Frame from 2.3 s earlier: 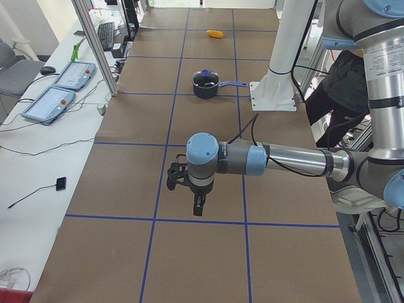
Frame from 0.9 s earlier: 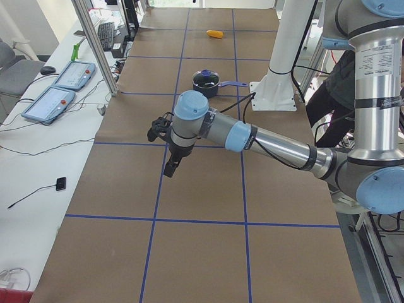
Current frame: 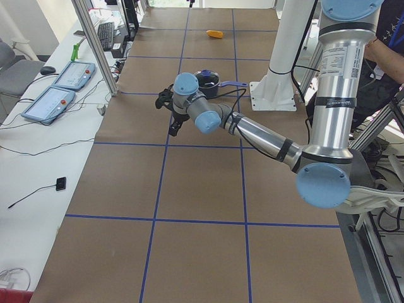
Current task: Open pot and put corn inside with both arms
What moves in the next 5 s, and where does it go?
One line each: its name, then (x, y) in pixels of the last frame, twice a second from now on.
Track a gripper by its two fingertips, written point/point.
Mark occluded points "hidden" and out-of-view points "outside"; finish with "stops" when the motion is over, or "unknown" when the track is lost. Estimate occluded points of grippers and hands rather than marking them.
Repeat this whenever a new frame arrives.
robot's left gripper: (174, 134)/(184, 120) (185, 106)/(190, 93) (198, 87)/(200, 75) (204, 76)/(206, 66) (205, 77)/(208, 67) (205, 78)/(208, 69) (204, 78)/(208, 70) stops

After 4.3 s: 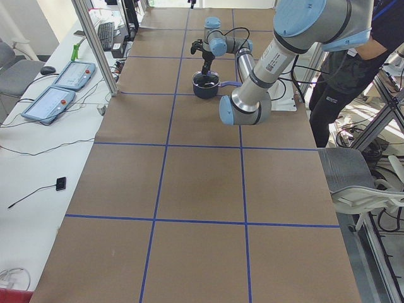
glass lid with blue knob: (206, 78) (206, 77) (206, 76) (206, 75) (203, 101) (201, 125) (206, 143) (210, 162) (212, 172) stops
robot's left gripper: (205, 78)/(208, 71) (205, 79)/(208, 73) (205, 78)/(208, 71) (204, 76)/(208, 69) (198, 94)/(204, 88) (198, 125)/(206, 119) (204, 157)/(213, 150) (210, 170)/(219, 163) (199, 172)/(212, 160) (176, 181)/(186, 166) (179, 201)/(187, 179)

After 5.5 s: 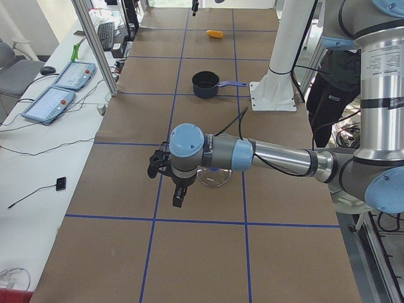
yellow corn cob: (215, 34) (215, 34) (215, 34) (215, 34) (215, 34) (206, 40) (199, 51) (197, 63) (203, 75) (204, 79) (205, 84)
robot's right gripper: (194, 17)/(193, 12) (204, 27)/(204, 22) (209, 33)/(209, 27) (210, 36)/(210, 32) (209, 38)/(209, 35) (201, 43)/(200, 41) (188, 52)/(189, 50) (188, 67)/(188, 66) (198, 81)/(198, 79) (198, 82)/(199, 78) (189, 67)/(191, 61)

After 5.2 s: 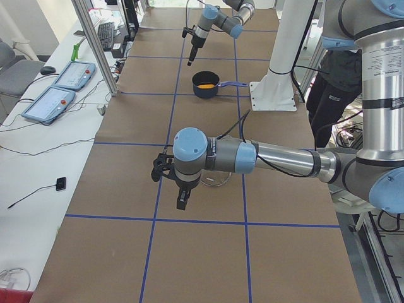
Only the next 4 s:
robot's left gripper: (184, 206)/(191, 183) (186, 209)/(192, 186) (190, 211)/(196, 188) (191, 213)/(196, 189) (192, 214)/(197, 191) (194, 215)/(199, 192) stops
robot's right gripper: (183, 56)/(184, 49) (176, 31)/(175, 25) (179, 13)/(177, 7) (191, 5)/outside (197, 6)/(196, 0) stops

